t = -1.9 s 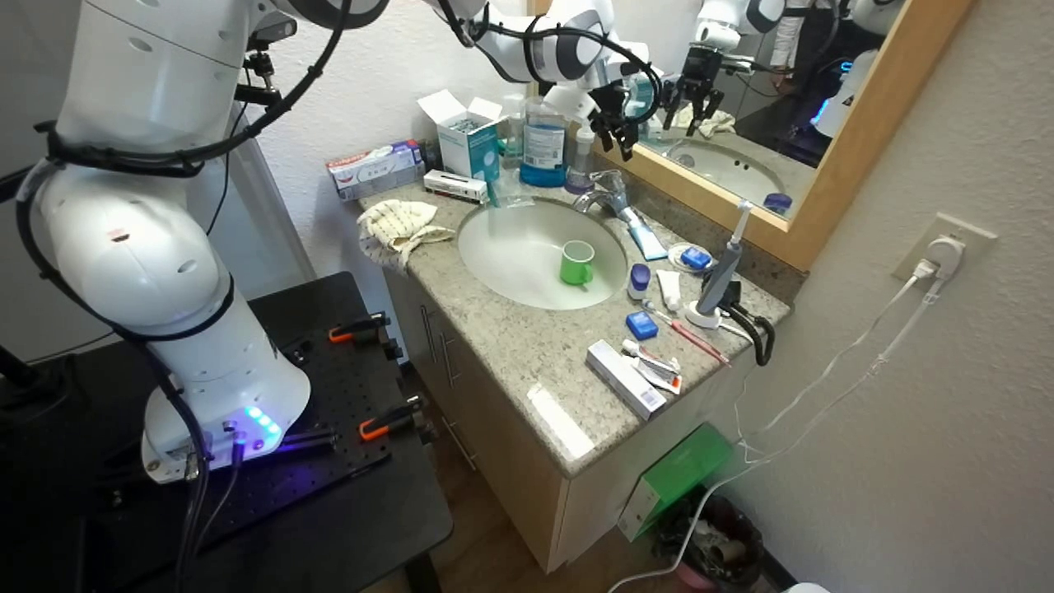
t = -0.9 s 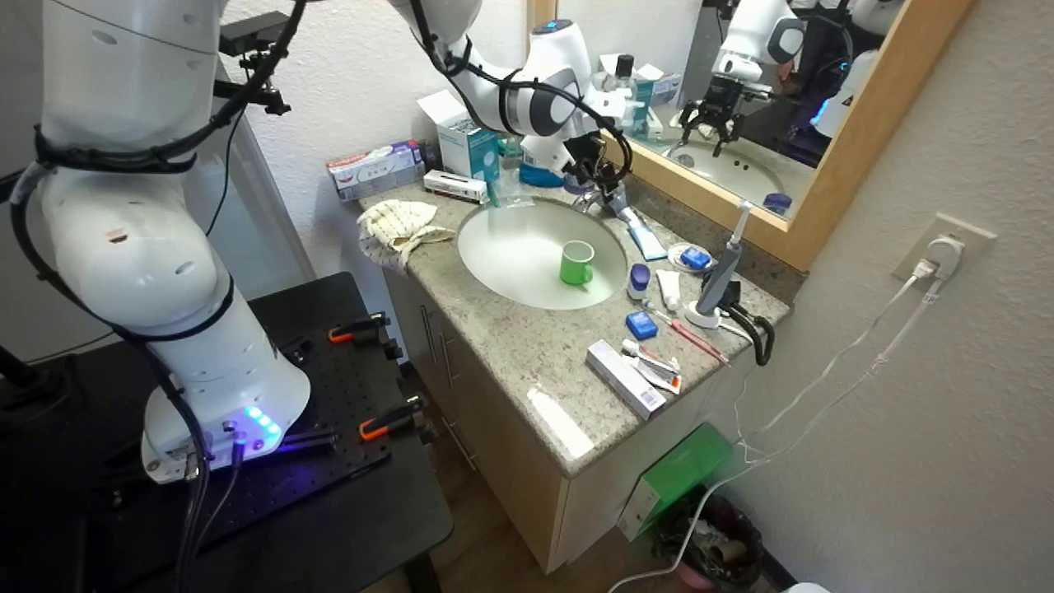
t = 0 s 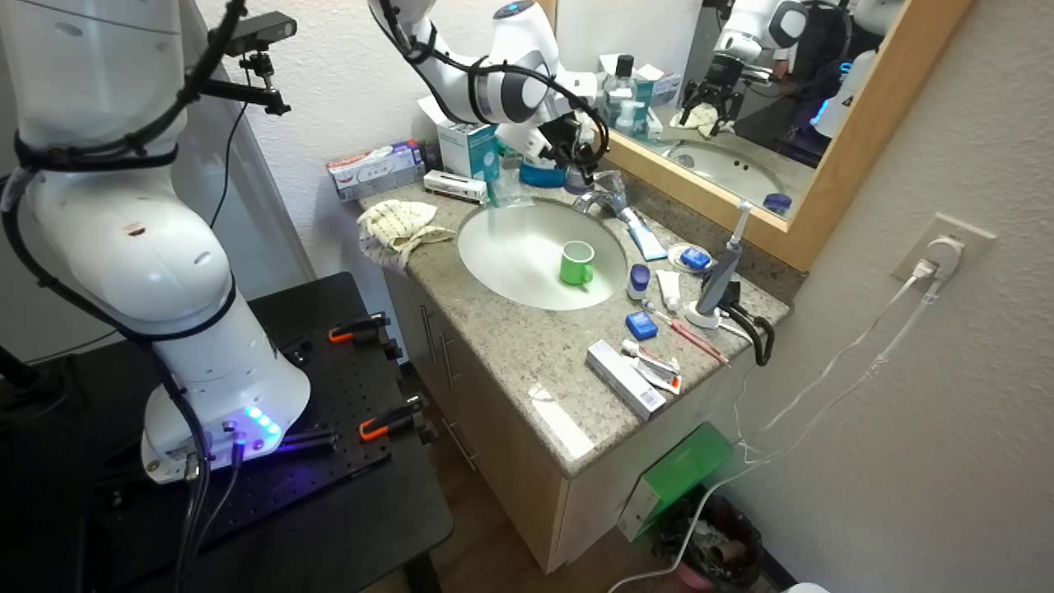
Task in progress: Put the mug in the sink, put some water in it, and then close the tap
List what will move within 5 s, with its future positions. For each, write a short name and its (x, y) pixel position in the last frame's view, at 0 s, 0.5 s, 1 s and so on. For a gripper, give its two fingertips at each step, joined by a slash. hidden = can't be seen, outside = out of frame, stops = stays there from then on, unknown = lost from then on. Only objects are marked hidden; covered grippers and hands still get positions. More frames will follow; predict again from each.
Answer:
gripper: (590, 181)/(564, 167) (591, 179)/(565, 165) (591, 178)/(569, 165) (586, 181)/(579, 177) (583, 178)/(583, 178) (586, 184)/(586, 184) (587, 183)/(587, 183) (588, 182)/(588, 181) (595, 164)/(595, 164) (607, 135)/(606, 135) (610, 131)/(609, 131)

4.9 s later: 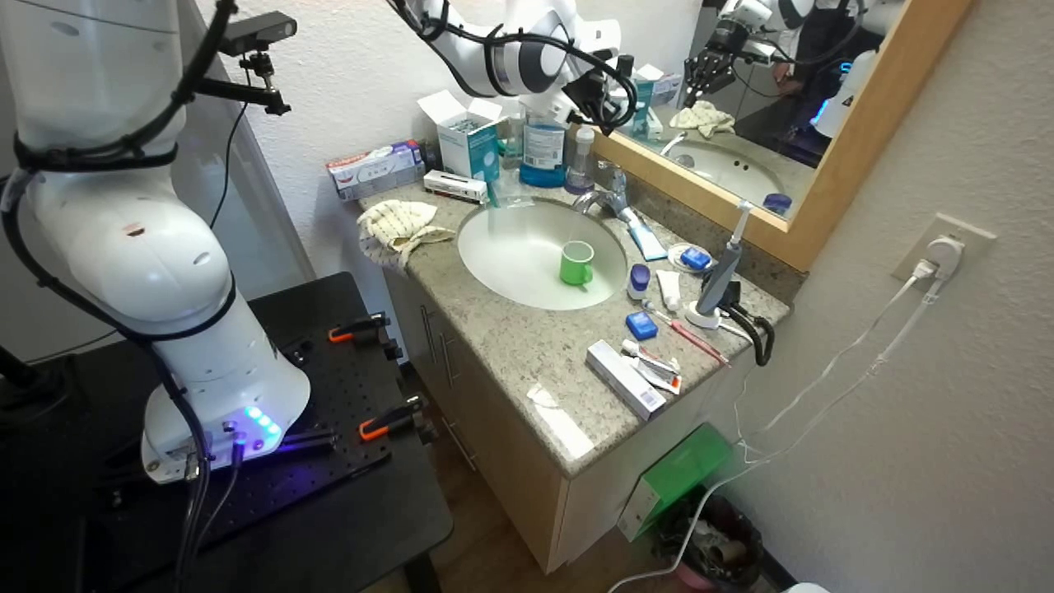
gripper: (609, 131)/(609, 131) (611, 133)/(611, 133) (611, 132)/(611, 132) (612, 131)/(612, 131) (609, 132)/(609, 132) (607, 136)/(607, 136) (603, 153)/(603, 153) (602, 162)/(602, 162) (603, 162)/(602, 162) (602, 164)/(601, 164) (593, 178)/(592, 178)

